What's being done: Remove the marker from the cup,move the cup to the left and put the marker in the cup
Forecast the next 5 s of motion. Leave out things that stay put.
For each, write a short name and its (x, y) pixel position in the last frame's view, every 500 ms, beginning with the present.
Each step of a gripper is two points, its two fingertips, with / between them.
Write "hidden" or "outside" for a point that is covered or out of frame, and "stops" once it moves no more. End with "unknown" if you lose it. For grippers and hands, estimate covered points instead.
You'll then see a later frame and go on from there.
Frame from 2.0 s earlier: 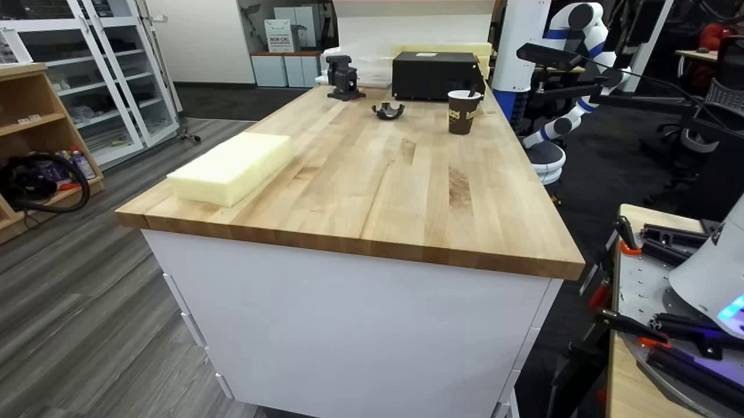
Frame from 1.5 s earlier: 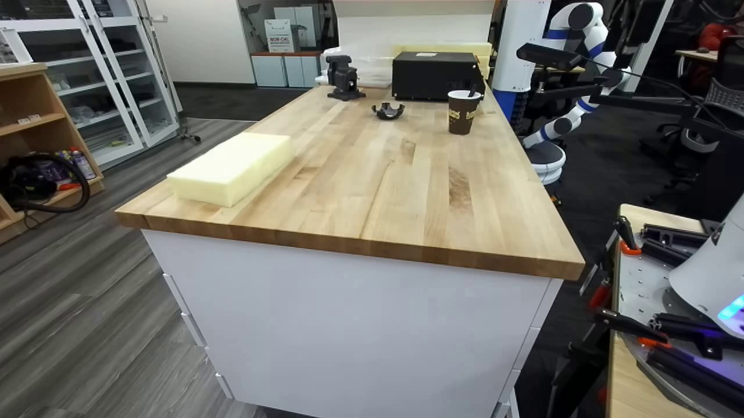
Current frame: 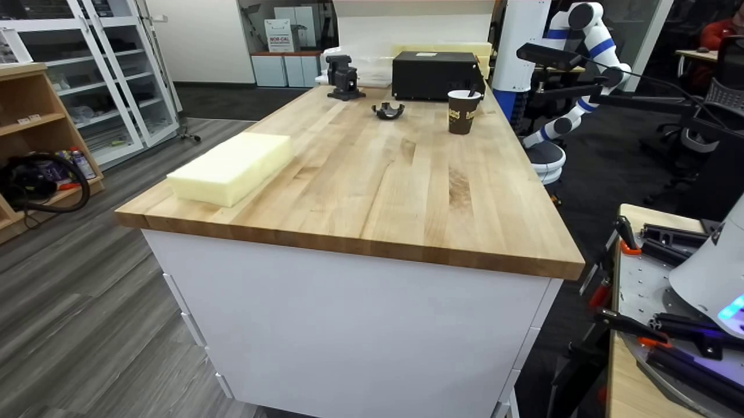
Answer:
gripper: outside/(562, 9) (514, 6)/(523, 20) (502, 30)/(512, 41) (509, 44)/(517, 54) (508, 48)/(515, 58) (493, 57)/(497, 65) (491, 70)/(493, 79) (483, 77)/(484, 85) (475, 77)/(476, 85) (472, 83)/(473, 90) (470, 88)/(471, 92)

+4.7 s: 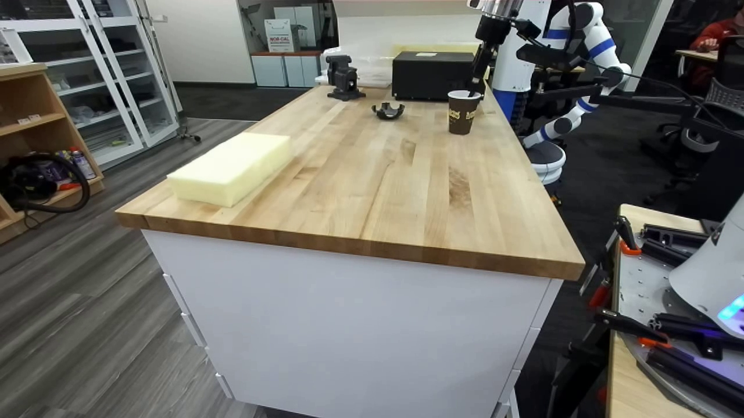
grey marker with black cap: (465, 107) (465, 107) (465, 107) (465, 107) (464, 105) (462, 98) (460, 90) (457, 82) (457, 72) (447, 50) (428, 60)
gripper: (471, 85)/(472, 91) (471, 87)/(471, 92) (472, 85)/(473, 92) (472, 91)/(473, 95) (476, 91)/(476, 93) (478, 90)/(478, 91) (475, 82)/(475, 84) (470, 68)/(471, 69) (470, 55)/(471, 57) (463, 31)/(464, 33) (438, 22)/(440, 25)

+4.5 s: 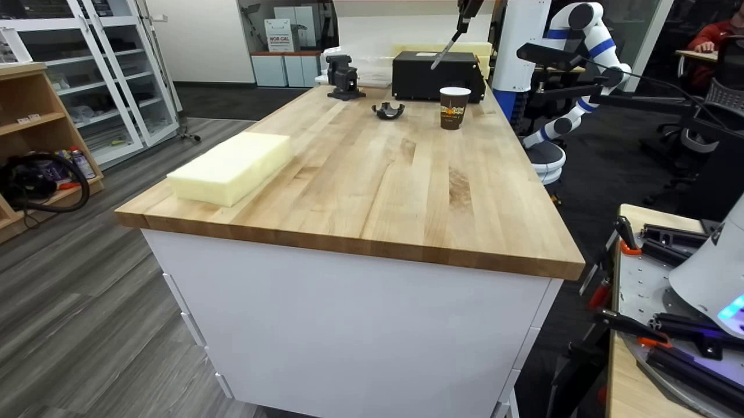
grey marker with black cap: (446, 49) (426, 61) (406, 73) (405, 98) (421, 128) (443, 160) (451, 171) stops
gripper: (461, 30)/(462, 32) (437, 23)/(438, 25) (421, 50)/(423, 52) (417, 74)/(421, 75) (421, 90)/(430, 93) (435, 77)/(454, 87) (454, 69)/(470, 81) (480, 61)/(487, 72) (469, 51)/(475, 63) (453, 77)/(457, 86) (454, 92)/(458, 101)

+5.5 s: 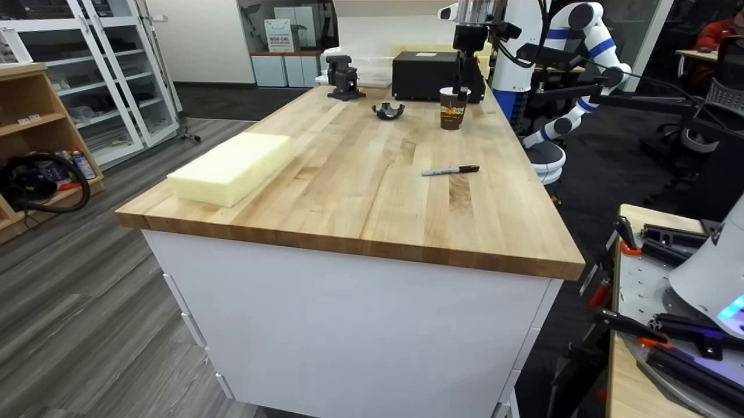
brown paper cup: (453, 108) (453, 108) (455, 108) (457, 107) (455, 107) (448, 111) (436, 104) (424, 97) (411, 92) (402, 101) (391, 117)
gripper: (457, 93)/(461, 101) (459, 93)/(464, 101) (460, 98)/(464, 106) (460, 105)/(463, 109) (460, 104)/(460, 105) (453, 102)/(454, 102) (442, 100)/(442, 100) (433, 87)/(433, 87) (422, 79)/(422, 80) (415, 88)/(416, 89) (406, 100)/(407, 101)

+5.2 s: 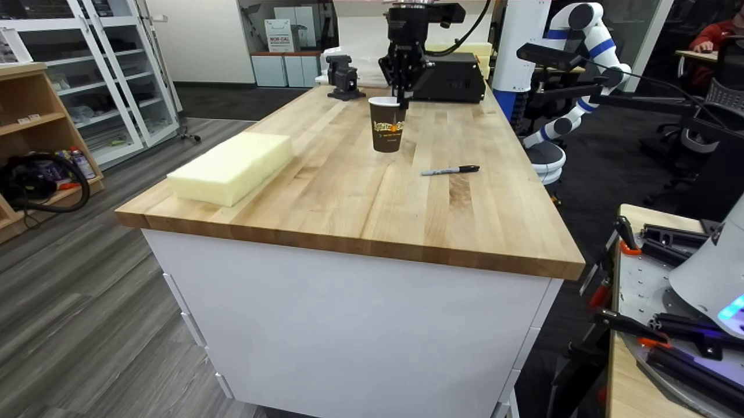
brown paper cup: (387, 124) (378, 146) stops
gripper: (402, 109)/(403, 109) (393, 130)/(394, 130) (390, 136)/(396, 137) (386, 125)/(408, 130) (380, 107)/(412, 115) (384, 108)/(413, 117) (390, 108)/(412, 119) (403, 121)/(417, 132) (418, 132)/(430, 143) (428, 141)/(438, 155) (445, 152)/(454, 169)

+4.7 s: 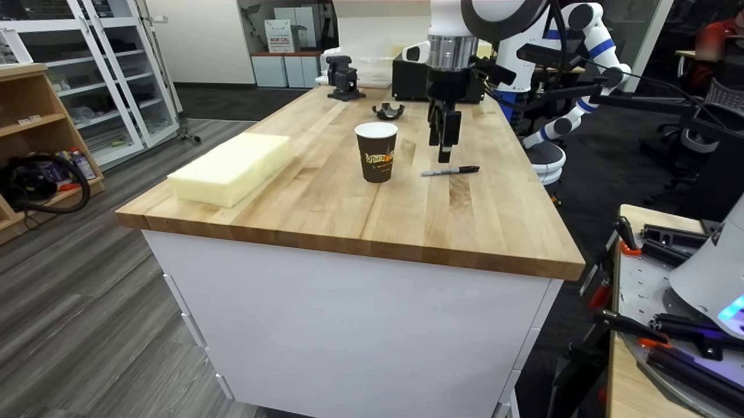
gripper: (434, 145)/(443, 161) (453, 157)/(463, 175) (465, 165)/(476, 184) (467, 166)/(475, 179) (472, 173)/(474, 176) (473, 174)/(474, 174) (474, 164)/(474, 164) (473, 158)/(480, 169) (472, 153)/(482, 171) (467, 164)/(472, 172) (468, 167)/(469, 168)

